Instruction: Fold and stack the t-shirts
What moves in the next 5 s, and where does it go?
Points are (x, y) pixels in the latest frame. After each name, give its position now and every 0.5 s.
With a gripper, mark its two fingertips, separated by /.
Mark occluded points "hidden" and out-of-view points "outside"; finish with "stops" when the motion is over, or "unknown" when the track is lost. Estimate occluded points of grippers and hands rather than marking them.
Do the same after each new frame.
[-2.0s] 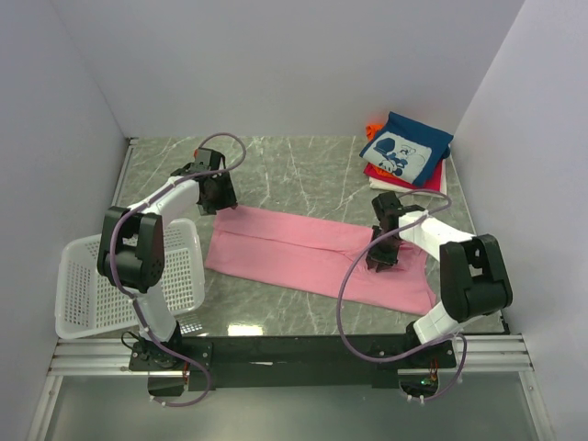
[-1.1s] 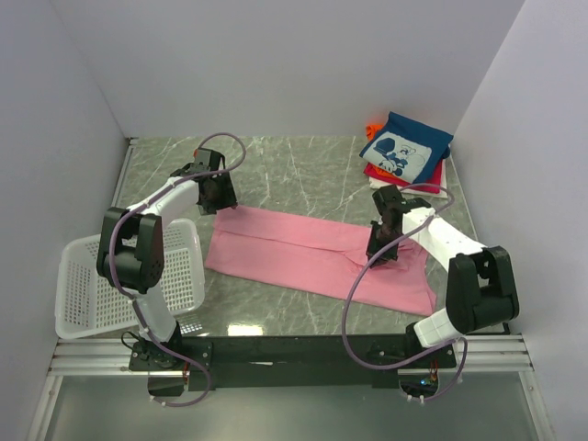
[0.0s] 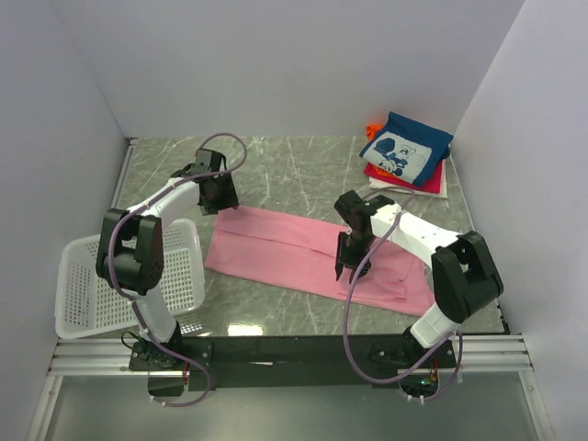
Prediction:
robot's left gripper: (219, 212)/(236, 207) (227, 211)/(245, 206) (229, 216)/(246, 211) (225, 216)/(242, 211) (223, 219)/(240, 214) (222, 219)/(239, 213) (222, 219)/(238, 212) (227, 202)/(245, 197) (245, 217)/(264, 214) (245, 227)/(263, 225) (241, 232)/(259, 229)
robot's right gripper: (338, 279)/(349, 282) (381, 252)/(393, 260) (409, 248)/(421, 258) (411, 245)/(423, 254) (416, 244)/(418, 246) (419, 246)/(419, 246) (422, 248)/(422, 248) (418, 221)/(425, 226) (383, 260)/(390, 266) (382, 271)/(390, 276) (383, 253)/(391, 258)

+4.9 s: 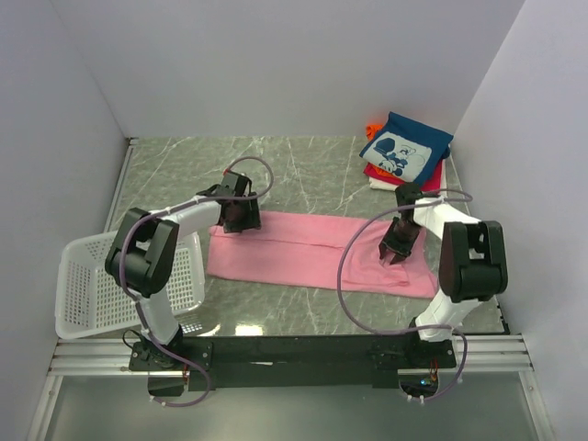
pink t-shirt: (322, 253) (322, 247) (311, 257) (304, 259) (300, 261) (298, 265) (297, 266) (297, 266) (298, 264) (300, 262) (302, 260)
robot's left gripper: (241, 231)/(259, 228) (244, 253)/(263, 248) (243, 284)/(262, 277) (252, 314)/(272, 309) (267, 327)/(289, 326) (285, 337)/(306, 338) (290, 320)/(312, 321) (279, 322)/(301, 325) (284, 325)/(304, 329) (297, 311)/(317, 314) (274, 293)/(295, 290)
robot's right gripper: (383, 258)/(391, 262) (381, 235)/(390, 239) (373, 225)/(381, 228) (358, 213)/(366, 214) (337, 204)/(345, 205) (312, 204)/(321, 205) (304, 191)/(318, 193) (315, 208)/(329, 210) (314, 210)/(328, 212) (312, 199)/(327, 201) (322, 191)/(337, 194)

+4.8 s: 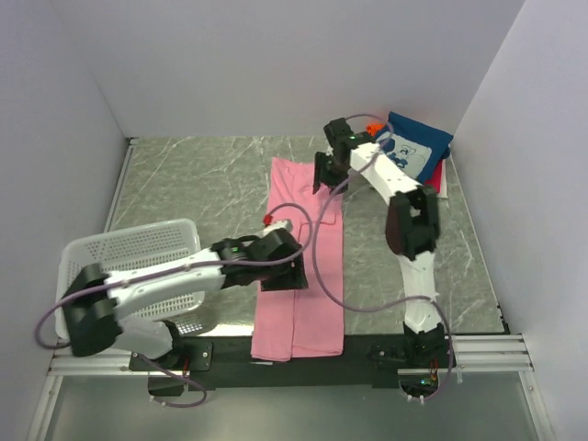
pink t-shirt: (302, 260) (302, 260) (302, 260) (302, 260) (302, 260) (302, 260) (302, 260) (303, 250) (303, 237) (305, 227) (306, 219)
robot's left gripper: (285, 288)/(307, 286) (251, 316)/(271, 312) (238, 333)/(260, 328) (244, 338)/(264, 333) (242, 348)/(263, 344) (245, 351)/(260, 348) (255, 353)/(256, 353) (263, 333)/(263, 333) (262, 297)/(262, 297) (269, 258)/(269, 258) (273, 224)/(273, 224)
robot's right gripper: (315, 193)/(329, 195) (337, 279)/(354, 282) (335, 325)/(350, 330) (334, 346)/(348, 349) (335, 350)/(344, 352) (337, 351)/(337, 351) (337, 351)/(337, 351) (334, 332)/(334, 332) (338, 297)/(338, 297) (343, 260)/(343, 260) (346, 230)/(346, 230)

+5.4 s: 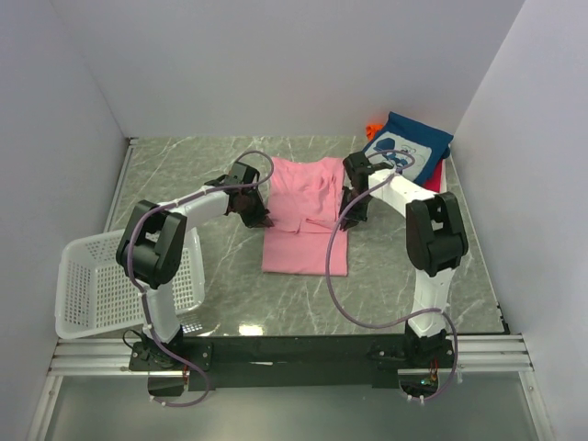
pink t-shirt: (306, 217) (306, 214) (306, 214) (306, 214) (305, 216) (304, 220) (302, 224) (300, 229) stops
robot's left gripper: (272, 225)/(272, 225) (270, 225)/(270, 225) (261, 227)/(277, 215) (289, 234)/(307, 227) (296, 266)/(315, 261) (303, 275)/(322, 274) (278, 282)/(301, 279) (261, 292)/(283, 284) (254, 300)/(274, 290) (255, 300)/(274, 289) (258, 295)/(269, 287)
robot's right gripper: (343, 228)/(343, 228) (341, 219)/(341, 219) (331, 210)/(342, 213) (316, 215)/(328, 218) (315, 232)/(326, 234) (306, 196)/(317, 199) (331, 217)/(344, 221) (348, 277)/(361, 281) (344, 276)/(356, 279) (340, 280)/(345, 281) (342, 281)/(342, 282)

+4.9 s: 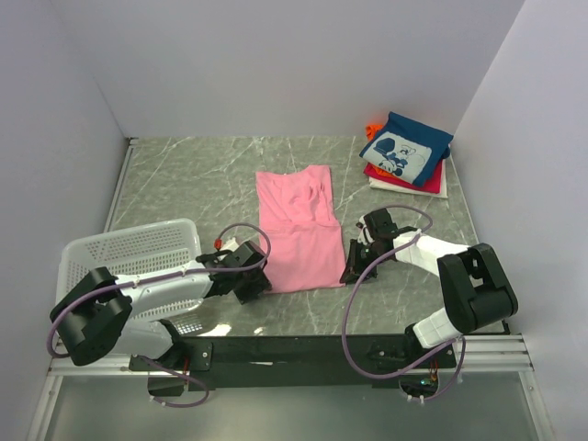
pink t-shirt: (300, 232) (300, 232) (301, 237) (302, 239) (299, 230) (297, 224) (297, 217) stops
robot's left gripper: (258, 295)/(270, 287) (269, 291)/(272, 289) (265, 294)/(265, 294) (269, 297)/(269, 297) (261, 249)/(261, 249) (249, 217)/(249, 217) (255, 195)/(255, 195) (244, 202)/(259, 191) (237, 211)/(255, 198) (249, 216)/(260, 207) (255, 218)/(257, 216)
robot's right gripper: (342, 281)/(342, 282) (342, 282)/(342, 282) (347, 285)/(347, 285) (355, 283)/(355, 283) (354, 242)/(354, 242) (333, 200)/(333, 200) (333, 187)/(333, 187) (321, 187)/(339, 193) (326, 188)/(346, 196) (333, 190)/(349, 199) (328, 200)/(342, 210)

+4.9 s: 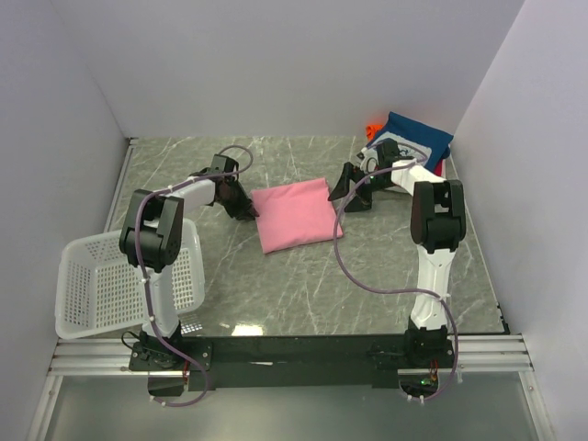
pink t-shirt: (297, 216) (297, 216) (295, 219) (291, 219) (322, 175) (346, 159) (368, 142) (385, 119) (401, 124) (402, 138) (404, 144)
robot's left gripper: (255, 218)/(258, 215) (258, 218)/(258, 218) (258, 218)/(258, 218) (256, 221)/(261, 216) (232, 222)/(246, 209) (220, 220)/(234, 206) (215, 218)/(230, 204) (215, 218)/(229, 204) (215, 219)/(228, 206) (214, 223)/(228, 209) (216, 213)/(232, 201)
robot's right gripper: (329, 200)/(343, 210) (318, 205)/(330, 215) (298, 215)/(310, 222) (299, 221)/(301, 222) (329, 176)/(331, 177) (355, 159)/(358, 159) (370, 137)/(372, 138) (391, 111)/(393, 112) (410, 117)/(412, 119) (418, 142)/(421, 144) (418, 156)/(442, 168)

